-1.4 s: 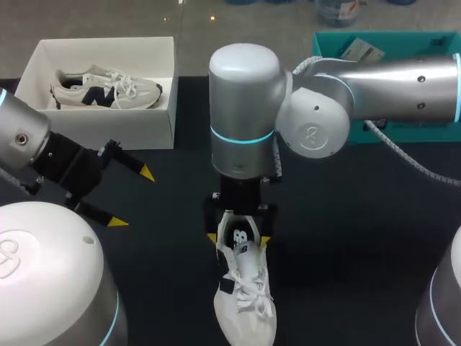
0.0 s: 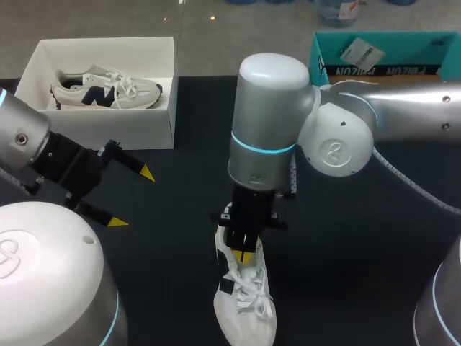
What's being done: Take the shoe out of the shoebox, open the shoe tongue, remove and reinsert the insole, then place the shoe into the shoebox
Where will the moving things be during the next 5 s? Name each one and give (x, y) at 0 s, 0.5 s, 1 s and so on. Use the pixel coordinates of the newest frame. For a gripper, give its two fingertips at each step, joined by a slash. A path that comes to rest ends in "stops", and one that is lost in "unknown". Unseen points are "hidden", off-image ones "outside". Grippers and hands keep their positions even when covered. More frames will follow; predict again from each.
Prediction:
robot's right gripper: (241, 261)/(241, 261) (239, 258)/(239, 258) (237, 233)/(237, 233) (224, 235)/(251, 226) (224, 240)/(257, 223) (222, 247)/(240, 217) (228, 249)/(235, 216) (238, 241)/(239, 207) (243, 228)/(245, 195) (245, 221)/(247, 189) (240, 220)/(242, 190)

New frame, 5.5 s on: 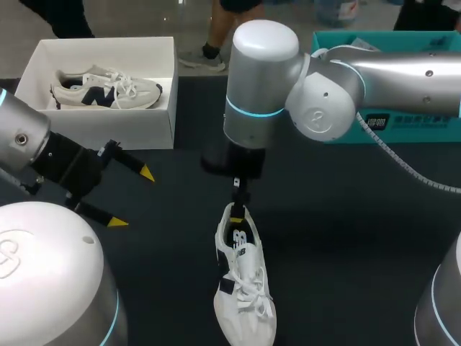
white sneaker: (245, 281) (245, 281) (245, 281) (246, 282) (251, 284) (265, 258) (280, 232) (295, 203) (291, 201) (290, 201) (317, 187)
robot's right gripper: (236, 221)/(238, 192) (234, 225)/(237, 197) (235, 227)/(238, 201) (236, 218)/(237, 213) (237, 219)/(238, 216) (245, 201)/(245, 198) (269, 152)/(269, 148) (275, 127)/(276, 123) (273, 126)/(273, 122) (273, 126)/(273, 122) (277, 124)/(278, 121)

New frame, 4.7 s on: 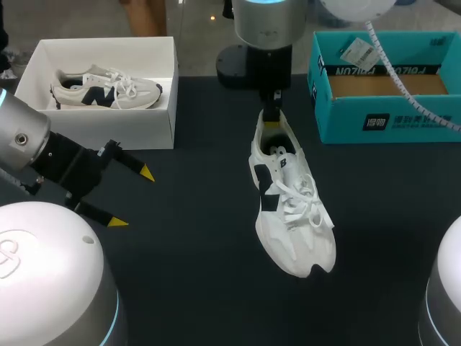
white sneaker: (290, 201) (335, 178) (379, 154) (421, 130) (436, 118) (436, 115) (435, 115) (435, 115) (426, 118) (406, 131) (398, 136)
robot's right gripper: (273, 126)/(273, 122) (294, 116)/(294, 113) (353, 88)/(353, 85) (403, 68)/(402, 65) (420, 62)/(419, 59) (417, 60)/(417, 57) (417, 60)/(417, 57) (417, 60)/(417, 57) (408, 60)/(408, 58) (388, 75)/(388, 73) (383, 75)/(383, 72)

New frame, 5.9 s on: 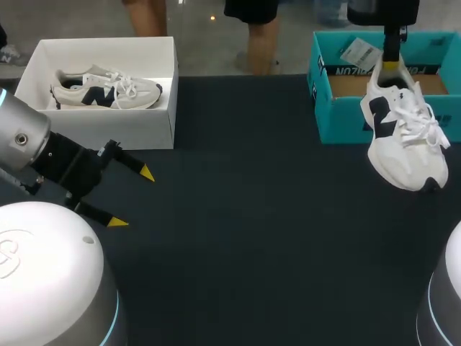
white sneaker: (403, 130) (413, 123) (432, 112) (444, 97) (450, 87) (438, 85) (416, 78) (407, 70) (407, 70) (406, 64) (408, 59)
robot's right gripper: (389, 69)/(389, 66) (403, 64)/(403, 62) (425, 57)/(425, 54) (442, 43)/(442, 40) (442, 39)/(442, 36) (446, 39)/(447, 37) (445, 42)/(448, 40) (452, 38)/(455, 37) (452, 38)/(455, 37) outside outside

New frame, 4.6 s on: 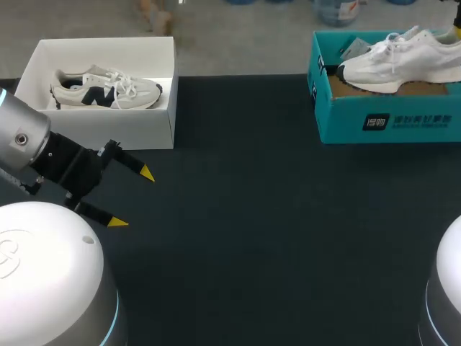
white sneaker: (406, 62) (409, 58) (412, 56) (409, 59) (403, 68) (400, 78) (392, 97) (390, 100) (388, 103) stops
robot's right gripper: outside outside outside outside outside (457, 70)/(460, 70) (442, 93)/(446, 93) (436, 106)/(439, 106) (429, 104)/(442, 105) (422, 77)/(457, 80) (421, 72)/(457, 76)

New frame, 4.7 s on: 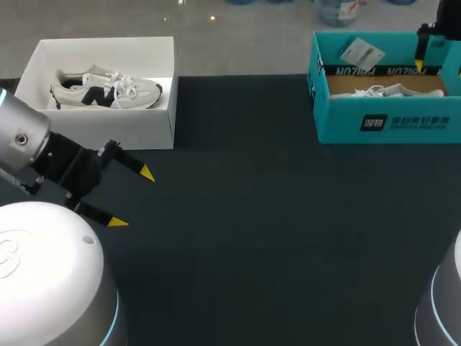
robot's left gripper: (150, 182)/(127, 221) (150, 182)/(127, 221) (150, 181)/(127, 220) (126, 150)/(97, 182) (103, 120)/(71, 141) (98, 106)/(66, 123) (98, 104)/(66, 122) (107, 88)/(74, 102) (102, 68)/(70, 77) (83, 61)/(51, 67) (75, 66)/(43, 67)

